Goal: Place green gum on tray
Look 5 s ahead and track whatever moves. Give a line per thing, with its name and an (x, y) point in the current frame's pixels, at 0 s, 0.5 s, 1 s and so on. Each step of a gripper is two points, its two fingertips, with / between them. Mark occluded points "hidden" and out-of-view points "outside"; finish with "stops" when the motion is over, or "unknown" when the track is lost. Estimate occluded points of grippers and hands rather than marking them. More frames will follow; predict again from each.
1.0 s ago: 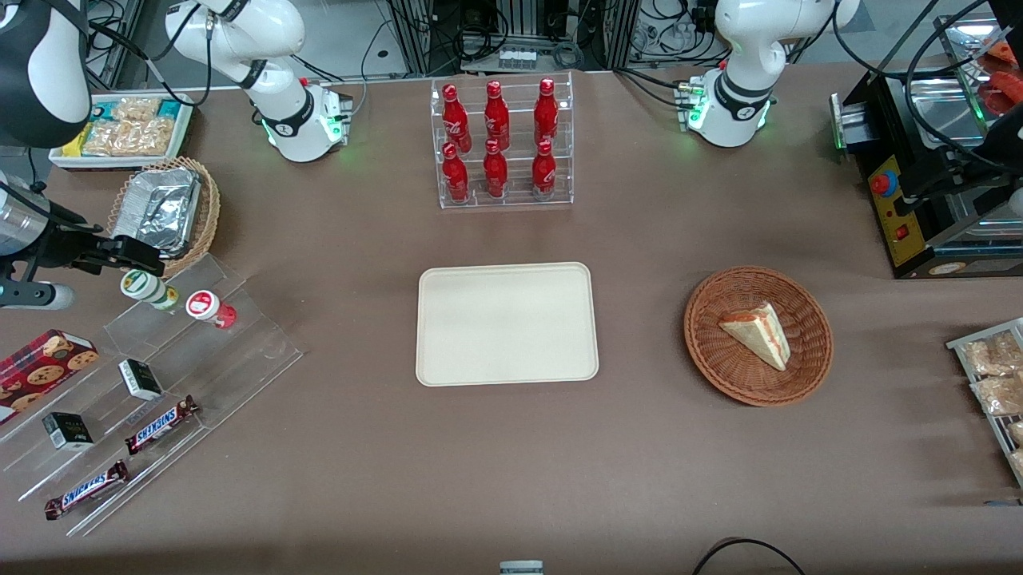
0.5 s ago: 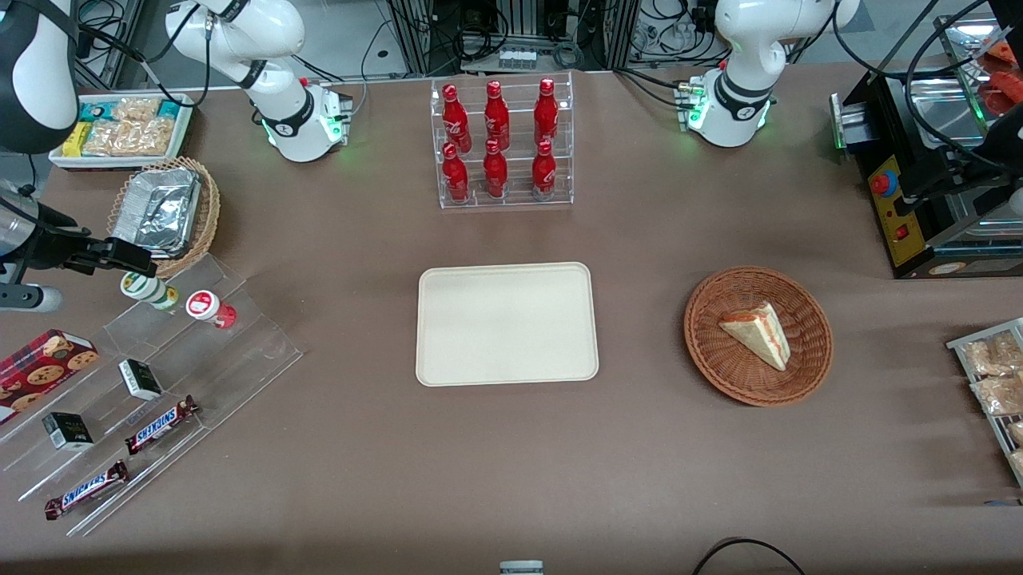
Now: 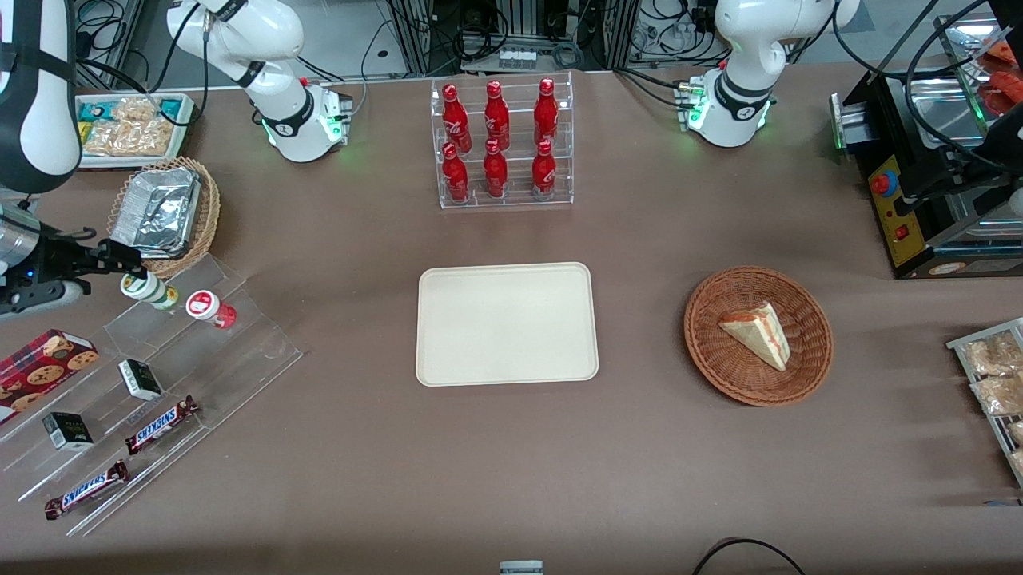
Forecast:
green-lidded white gum bottle: (149, 289) (149, 289) (149, 289) (149, 289) (149, 289) (140, 283) (174, 283) (296, 277) (420, 287) hidden hidden
gripper: (93, 289)/(144, 275) (98, 293)/(145, 267) (117, 295)/(161, 269) (123, 296)/(166, 270) (134, 294)/(161, 277) (122, 289)/(150, 271) (143, 285)/(173, 266) (283, 276)/(314, 262) (402, 290)/(432, 282) (471, 299)/(498, 295) (489, 302)/(515, 299)

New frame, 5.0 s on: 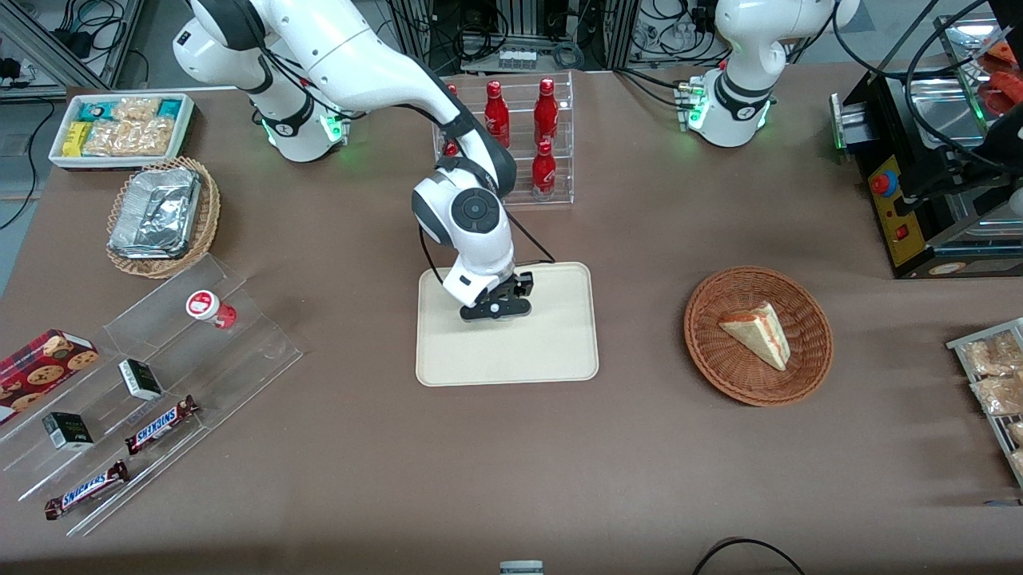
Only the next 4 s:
gripper: (489, 302)/(515, 299) (492, 304)/(518, 301) (476, 313)/(518, 309) (376, 294)/(426, 293) (245, 246)/(298, 242) (152, 240)/(206, 233) (101, 243)/(155, 238) (82, 258)/(136, 255) (75, 259)/(129, 257)

